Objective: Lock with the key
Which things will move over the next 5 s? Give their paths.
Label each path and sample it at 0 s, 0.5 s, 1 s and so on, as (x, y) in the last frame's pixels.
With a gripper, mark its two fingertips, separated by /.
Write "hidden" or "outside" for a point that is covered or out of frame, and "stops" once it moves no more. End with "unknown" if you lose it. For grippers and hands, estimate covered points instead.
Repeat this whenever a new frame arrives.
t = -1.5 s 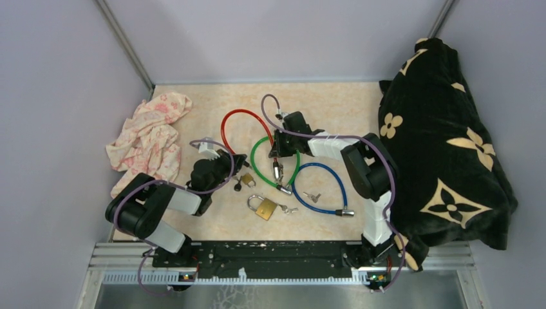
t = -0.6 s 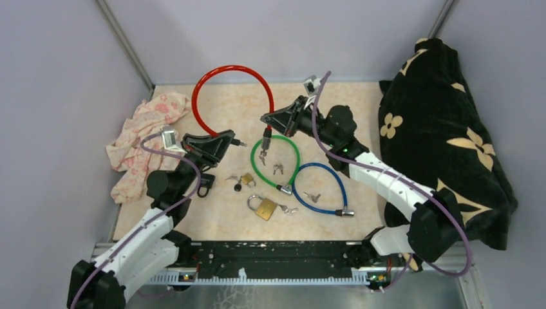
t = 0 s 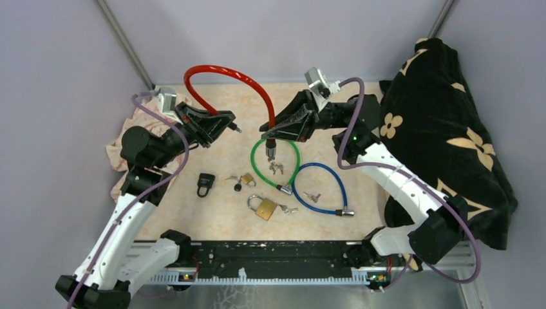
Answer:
red cable lock: (232, 98) (241, 94) (251, 90) (243, 111) (241, 131) (240, 151) (237, 159) (241, 160) (244, 158) (247, 157) (250, 148)
silver keys of red lock: (272, 165) (274, 151) (276, 138) (278, 147) (291, 148) (309, 143) hidden (293, 159) (295, 164) (296, 169) (297, 164)
robot's left gripper: (232, 113)/(233, 114) (236, 125)/(237, 127) (244, 125)/(245, 127) (246, 140)/(248, 142) (225, 138)/(243, 153) (232, 122)/(248, 145) (250, 133)/(251, 134) (248, 139)/(249, 142) (250, 143)/(250, 145) (247, 135)/(249, 146) (202, 120)/(219, 141)
robot's right gripper: (260, 132)/(259, 130) (260, 106)/(261, 105) (284, 96)/(285, 95) (263, 116)/(264, 114) (283, 123)/(284, 121) (283, 125)/(284, 123) (276, 130)/(277, 128) (285, 152)/(288, 121) (281, 170)/(279, 150) (275, 158)/(275, 157) (282, 146)/(282, 144)

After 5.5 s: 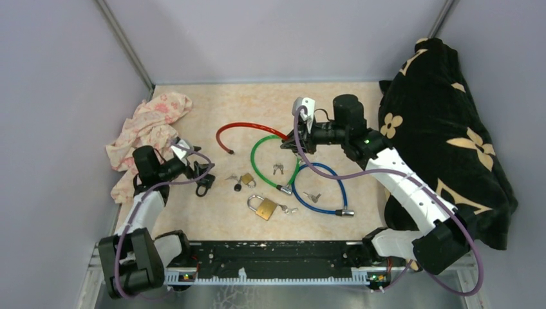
red cable lock: (253, 137) (252, 138) (250, 136) (247, 133) (240, 119) (228, 93) (218, 78) (219, 79) (221, 80) stops
silver keys of red lock: (299, 159) (295, 156) (292, 155) (290, 153) (281, 147) (261, 137) (243, 123) (235, 127) (231, 129) stops
robot's left gripper: (202, 148)/(214, 163) (211, 148)/(222, 163) (215, 155)/(223, 167) (212, 147)/(223, 161) (221, 150)/(221, 150) (210, 111)/(210, 111) (215, 110)/(215, 110) (212, 111)/(212, 111) (217, 113)/(217, 113) (219, 112)/(219, 112) (226, 106)/(226, 106)
robot's right gripper: (281, 143)/(281, 141) (277, 142)/(277, 140) (275, 137)/(275, 135) (273, 134)/(273, 132) (273, 118)/(274, 116) (260, 92)/(261, 91) (246, 89)/(248, 89) (241, 90)/(243, 90) (239, 93)/(241, 93) (239, 96)/(241, 96) (245, 94)/(247, 95)

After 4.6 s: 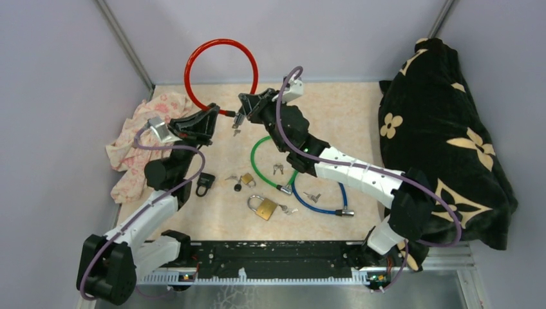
red cable lock: (222, 79) (224, 81) (226, 83) (232, 88) (235, 91) (231, 96) (221, 101) (229, 110) (244, 119) (248, 122) (237, 144)
silver keys of red lock: (236, 131) (233, 132) (231, 134) (234, 136) (233, 136) (230, 143) (227, 148) (231, 149) (240, 155) (262, 154) (271, 168)
robot's left gripper: (217, 105)/(217, 105) (233, 118)/(233, 118) (222, 113)/(222, 113) (230, 119)/(230, 119) (230, 122)/(231, 122) (229, 127)/(236, 132) (225, 126)/(239, 136) (228, 129)/(244, 140) (244, 144)/(256, 159) (250, 158)/(255, 179) (239, 130)/(243, 158)
robot's right gripper: (241, 95)/(243, 96) (244, 94)/(245, 94) (238, 96)/(239, 97) (240, 99)/(241, 100) (240, 102)/(241, 103) (236, 114)/(237, 115) (234, 116)/(235, 117) (233, 112)/(233, 113) (243, 120)/(244, 121) (252, 123)/(253, 123) (250, 149)/(251, 147)

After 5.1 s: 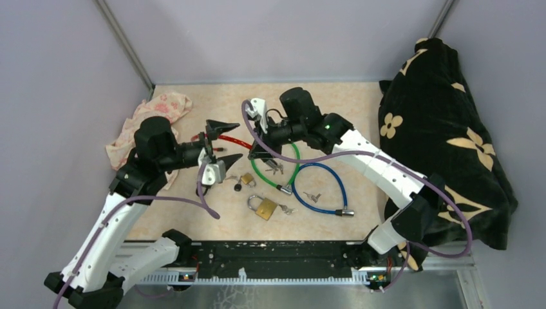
red cable lock: (235, 149) (230, 136) (227, 123) (227, 112) (227, 108) (231, 84) (237, 57) (244, 69) (240, 77) (247, 148) (250, 179)
silver keys of red lock: (273, 171) (280, 132) (277, 95) (260, 67) (258, 56) (266, 38) (275, 20) (277, 32) (262, 34) (251, 108) (238, 139)
robot's left gripper: (240, 126)/(242, 153) (240, 139)/(240, 142) (224, 104)/(226, 106) (222, 94)/(224, 96) (221, 89)/(223, 90) (215, 59)/(218, 61) (226, 45)/(230, 47) (230, 56)/(234, 58) (223, 73)/(226, 75) (231, 151)/(233, 151) (234, 183)/(237, 183)
robot's right gripper: (249, 154)/(249, 152) (250, 153)/(250, 150) (294, 103)/(317, 86) (259, 175)/(269, 151) (234, 181)/(240, 156) (245, 148)/(264, 141) (246, 113)/(250, 133) (249, 104)/(246, 126) (260, 106)/(260, 107) (268, 144)/(269, 143) (273, 177)/(274, 176)

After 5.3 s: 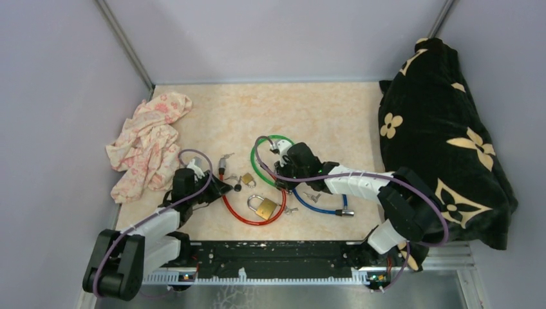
red cable lock: (253, 195) (257, 202) (259, 205) (259, 206) (259, 204) (258, 202) (258, 200) (259, 199) (259, 198) (258, 197) (254, 196)
silver keys of red lock: (228, 155) (227, 161) (232, 167) (246, 169) (252, 166) (256, 162) (258, 160) (264, 160) (274, 161) (280, 165) (282, 171)
robot's left gripper: (227, 189)/(231, 186) (224, 185)/(228, 181) (234, 189)/(238, 187) (242, 191)/(245, 191) (246, 188)/(246, 188) (247, 177)/(247, 177) (248, 176)/(248, 176) (250, 176)/(250, 176) (256, 177)/(256, 177) (263, 172)/(263, 172) (264, 167)/(264, 167)
robot's right gripper: (276, 184)/(277, 183) (279, 187)/(280, 186) (273, 185)/(274, 184) (270, 186)/(271, 185) (271, 189)/(272, 188) (272, 194)/(273, 193) (273, 194)/(274, 193) (273, 194)/(275, 193) (278, 198)/(279, 197) (282, 193)/(283, 192) (277, 184)/(278, 184)

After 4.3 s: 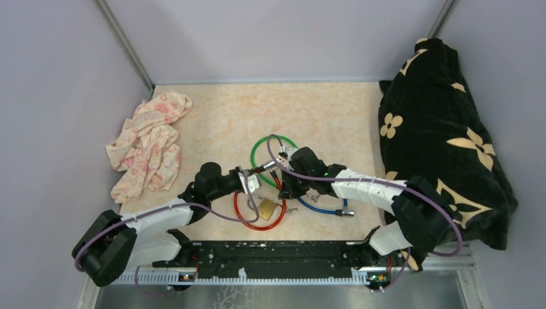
red cable lock: (259, 198) (256, 197) (252, 195) (245, 200) (237, 206) (236, 207) (234, 207) (235, 201) (236, 193) stops
silver keys of red lock: (279, 161) (281, 168) (283, 175) (282, 187) (276, 198) (272, 196) (271, 196) hidden hidden hidden (266, 191)
robot's left gripper: (260, 172)/(260, 172) (263, 166)/(263, 166) (262, 173)/(262, 173) (260, 188)/(260, 188) (258, 190)/(258, 190) (257, 190)/(257, 190) (257, 191)/(257, 191) (261, 184)/(256, 202) (253, 175)/(254, 196) (254, 191)/(254, 193) (253, 193)/(253, 195)
robot's right gripper: (280, 195)/(281, 194) (278, 186)/(279, 185) (275, 186)/(276, 185) (270, 190)/(277, 182) (270, 201)/(279, 186) (260, 204)/(264, 192) (260, 206)/(261, 203) (261, 199)/(262, 194) (264, 194)/(265, 187) (263, 196)/(263, 190) (261, 201)/(263, 181)

